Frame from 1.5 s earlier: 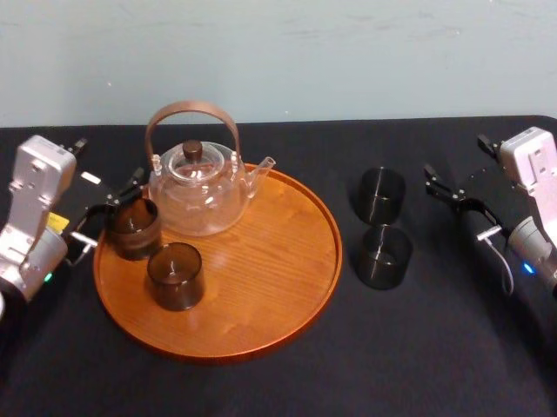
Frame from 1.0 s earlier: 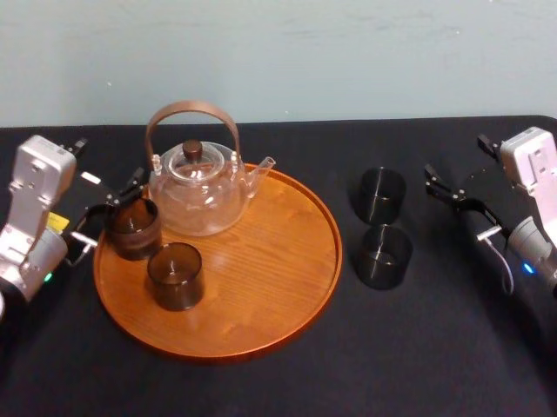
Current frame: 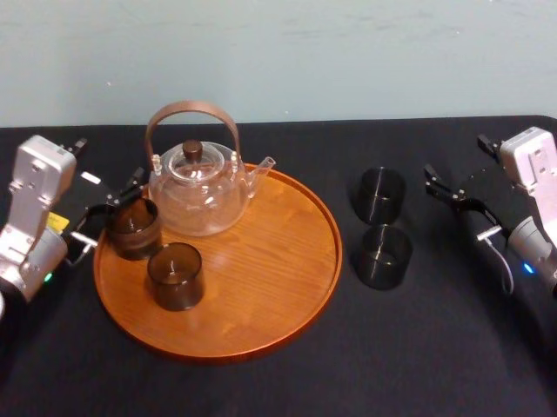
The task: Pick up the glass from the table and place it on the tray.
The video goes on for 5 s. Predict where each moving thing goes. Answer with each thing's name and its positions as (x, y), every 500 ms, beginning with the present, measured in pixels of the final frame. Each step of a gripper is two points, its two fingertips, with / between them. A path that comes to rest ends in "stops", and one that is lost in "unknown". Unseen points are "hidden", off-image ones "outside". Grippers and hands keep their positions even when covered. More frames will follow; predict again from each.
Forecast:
robot's right gripper: (430, 165)/(480, 139) (430, 165)/(480, 139) (430, 165)/(480, 139) (430, 165)/(480, 139) (429, 163)/(478, 138) (429, 167)/(478, 142) (429, 203)/(472, 173) (417, 246)/(452, 208) (408, 259)/(442, 222) (403, 261)/(438, 228) (399, 271)/(433, 239)

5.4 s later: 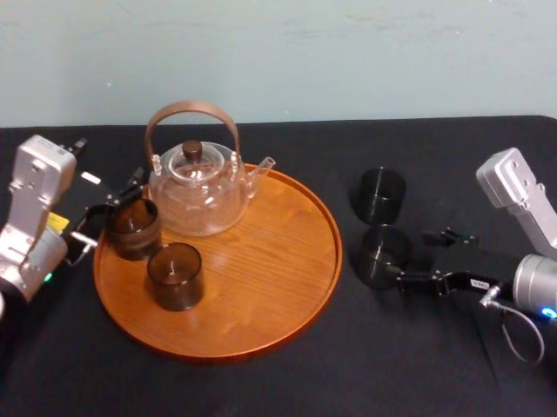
smoky glass cup: (384, 257) (384, 257) (384, 257) (384, 256) (384, 256) (385, 255) (387, 225) (358, 208) (309, 226) (275, 250) (266, 275)
robot's right gripper: (390, 268)/(424, 237) (379, 262)/(413, 231) (365, 257)/(398, 225) (364, 256)/(397, 224) (365, 254)/(395, 225) (366, 252)/(396, 223) (369, 225)/(399, 192) (339, 209)/(368, 172) (286, 220)/(313, 181) (252, 258)/(276, 217) (247, 283)/(269, 242)

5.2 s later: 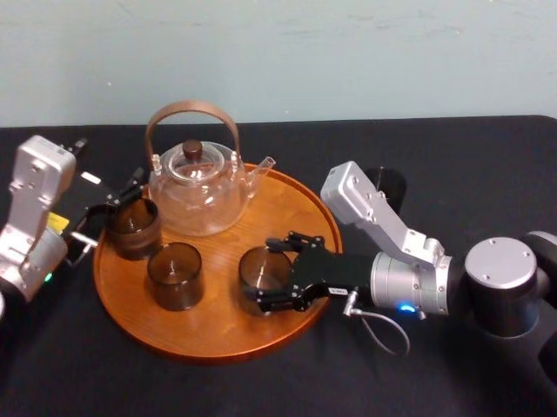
robot's right gripper: (246, 286)/(268, 246) (247, 291)/(270, 250) (247, 292)/(271, 249) (247, 293)/(272, 248) (255, 290)/(278, 244) (286, 281)/(307, 231) (333, 249)/(360, 204) (385, 198)/(424, 169) (399, 200)/(440, 174) (396, 210)/(436, 187) (384, 205)/(424, 184)

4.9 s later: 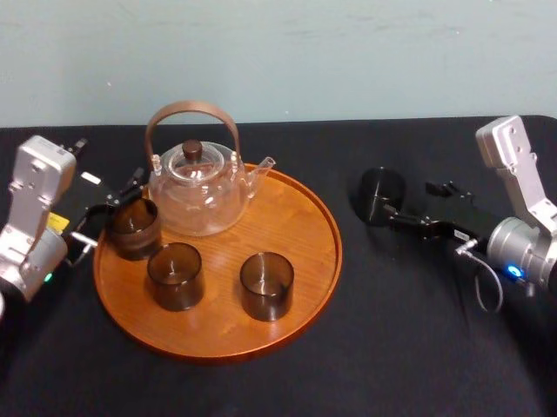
smoky glass cup: (380, 196) (380, 196) (379, 196) (377, 196) (376, 196) (377, 195) (382, 180) (344, 178) (306, 191) (296, 204) (292, 215)
robot's right gripper: (388, 207)/(427, 185) (374, 199)/(413, 179) (363, 195)/(401, 175) (359, 194)/(397, 173) (362, 192)/(395, 174) (362, 191)/(396, 173) (368, 178)/(402, 156) (333, 178)/(362, 148) (292, 196)/(317, 162) (279, 214)/(303, 180) (278, 224)/(301, 191)

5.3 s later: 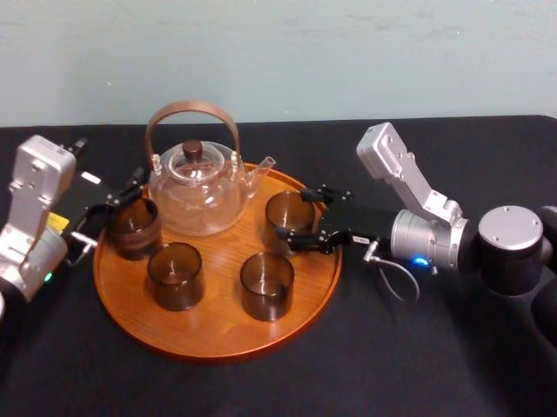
robot's right gripper: (278, 227)/(302, 194) (280, 229)/(304, 197) (279, 231)/(306, 195) (279, 231)/(306, 195) (293, 229)/(320, 193) (333, 240)/(359, 201) (366, 205)/(400, 170) (397, 171)/(443, 147) (401, 177)/(447, 158) stops

